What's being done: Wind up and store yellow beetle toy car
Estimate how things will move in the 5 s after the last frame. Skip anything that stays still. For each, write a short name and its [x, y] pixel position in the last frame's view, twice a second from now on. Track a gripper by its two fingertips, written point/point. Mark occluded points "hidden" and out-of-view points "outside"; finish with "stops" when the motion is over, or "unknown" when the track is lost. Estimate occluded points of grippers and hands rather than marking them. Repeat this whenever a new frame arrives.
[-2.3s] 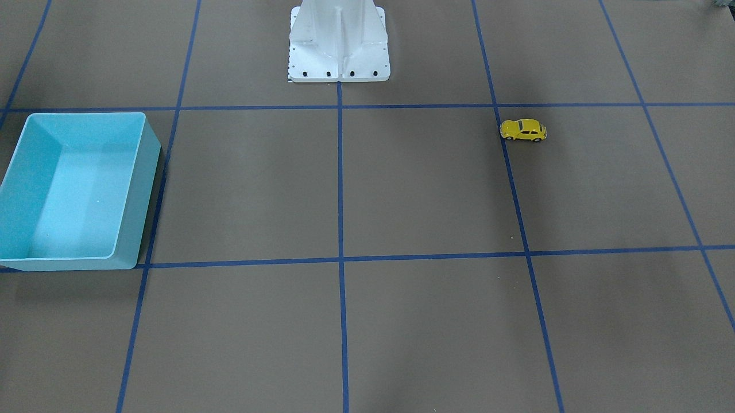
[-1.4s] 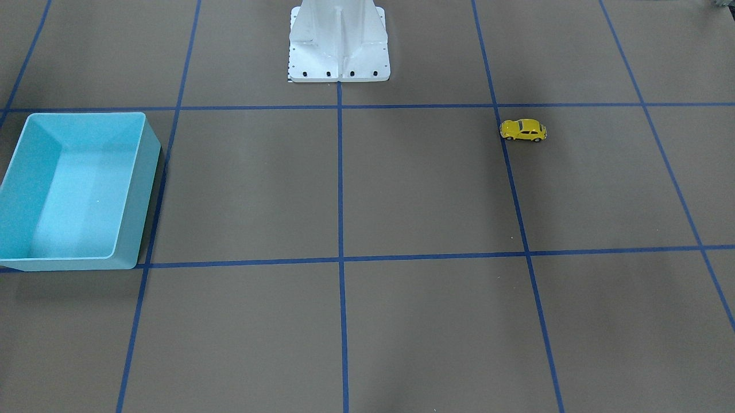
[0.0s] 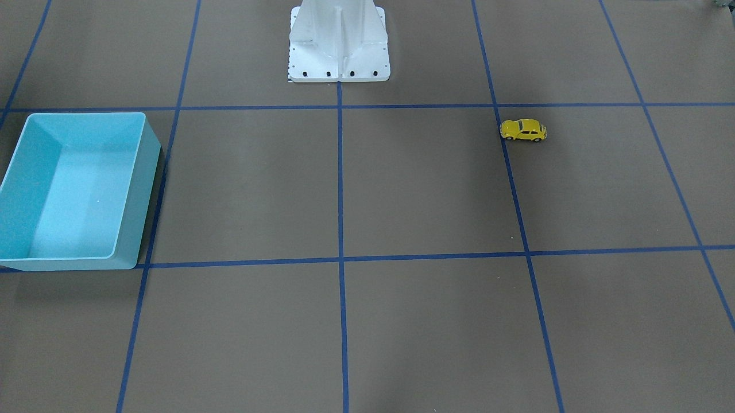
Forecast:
robot's left gripper: outside outside/[728, 142] outside/[719, 144] outside/[713, 142] [729, 155]/[681, 138] [655, 161]/[615, 133] [571, 138]/[547, 109] [540, 108]/[530, 80] [509, 109]/[505, 80] [509, 122]/[506, 94] [511, 132]/[508, 106]

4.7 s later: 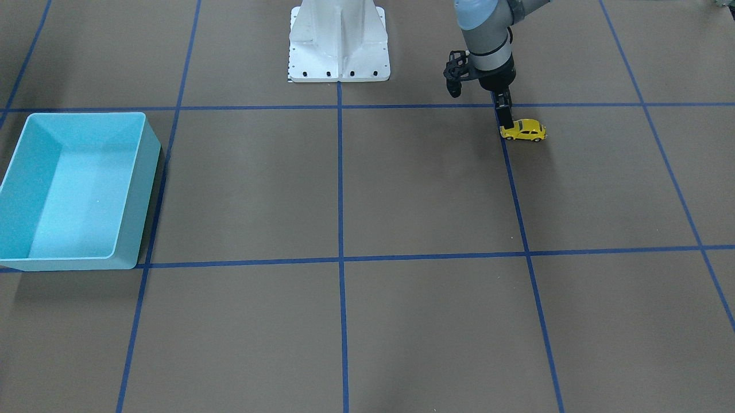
robot's left gripper: [510, 127]/[507, 101] [512, 135]/[508, 109] [512, 136]/[507, 110] [508, 135]/[506, 108] [507, 136]/[505, 109] [510, 138]/[507, 112] [513, 139]/[510, 113] [512, 140]/[510, 115] [512, 141]/[510, 117] stops

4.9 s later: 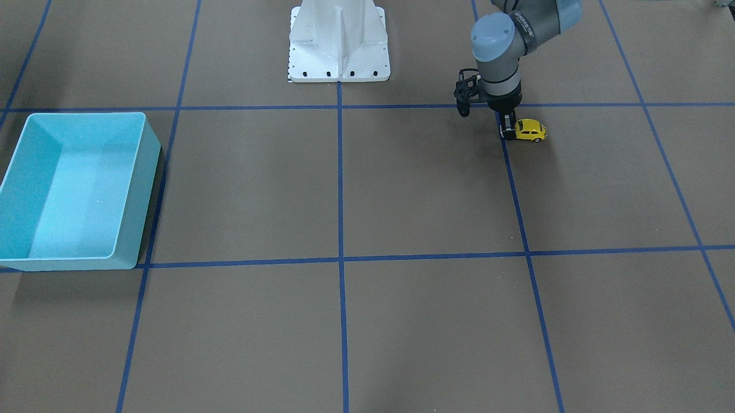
yellow beetle toy car: [524, 131] [524, 130] [525, 129] [518, 135] [506, 146] [505, 150] [505, 153] stops
robot's left gripper: [512, 139]/[511, 123] [512, 136]/[510, 121] [519, 132]/[513, 117] [504, 145]/[500, 130] [496, 153]/[494, 137] [500, 157]/[497, 141] [493, 161]/[491, 144] stops

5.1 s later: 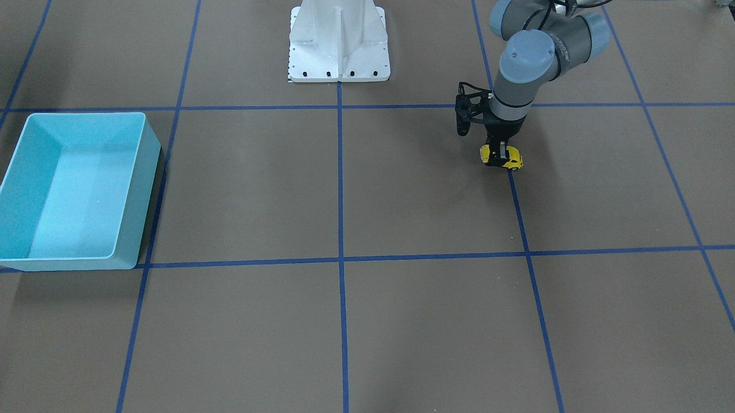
yellow beetle toy car: [502, 156] [502, 157] [504, 157] [509, 156] [513, 156] [516, 157] [521, 157] [525, 157] [529, 156] [532, 155] [535, 154]
robot's left gripper: [492, 164]/[490, 147] [492, 164]/[490, 147] [492, 164]/[491, 147] [498, 163]/[497, 146] [502, 164]/[501, 147] [508, 164]/[507, 147] [512, 164]/[511, 147] [515, 163]/[514, 147] [516, 164]/[515, 147] stops

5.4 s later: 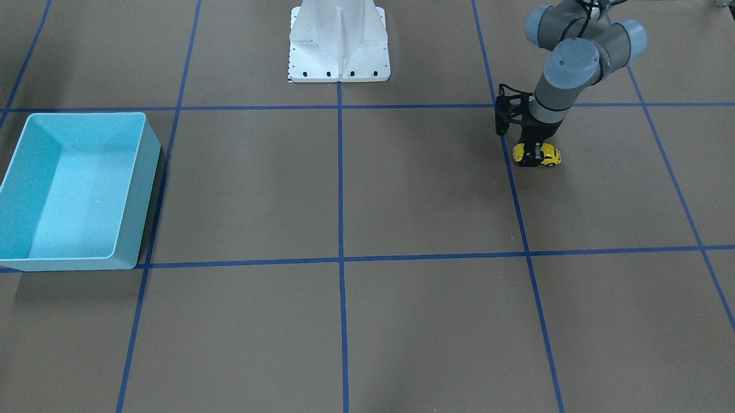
yellow beetle toy car: [537, 154] [460, 147] [395, 142] [351, 139] [307, 136] [293, 135] stops
robot's left gripper: [525, 166]/[524, 145] [533, 172]/[530, 142] [545, 178]/[540, 147] [589, 181]/[566, 150] [663, 180]/[619, 158] outside/[703, 162] outside outside outside stops
robot's right gripper: outside outside outside outside outside outside [110, 139]/[58, 168] [223, 123]/[197, 155] [288, 101]/[276, 132] [294, 98]/[284, 127] [290, 108]/[281, 137]

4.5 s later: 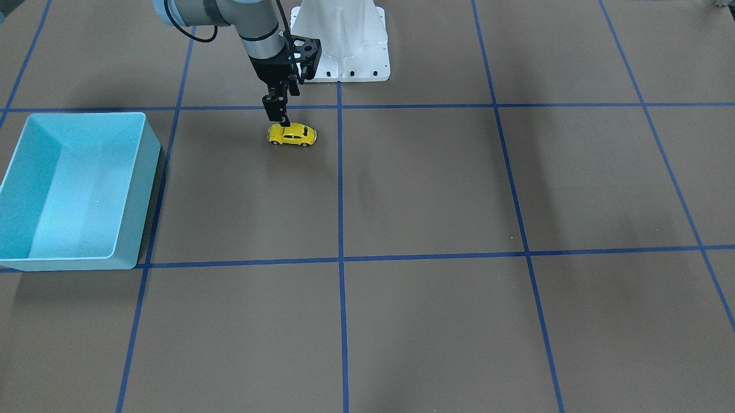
yellow beetle toy car: [293, 135] [293, 135] [293, 135] [293, 135] [294, 135] [295, 134] [257, 133] [193, 131] [129, 129] [97, 143] [84, 165]
robot's right gripper: [294, 98]/[285, 127] [290, 108]/[281, 136] [295, 115]/[286, 144] [296, 117]/[287, 145] [298, 120]/[290, 147] [297, 129]/[293, 143] [301, 122]/[296, 137] [242, 121]/[235, 140] [115, 116]/[108, 137] [44, 134]/[38, 155] [44, 170]/[39, 190]

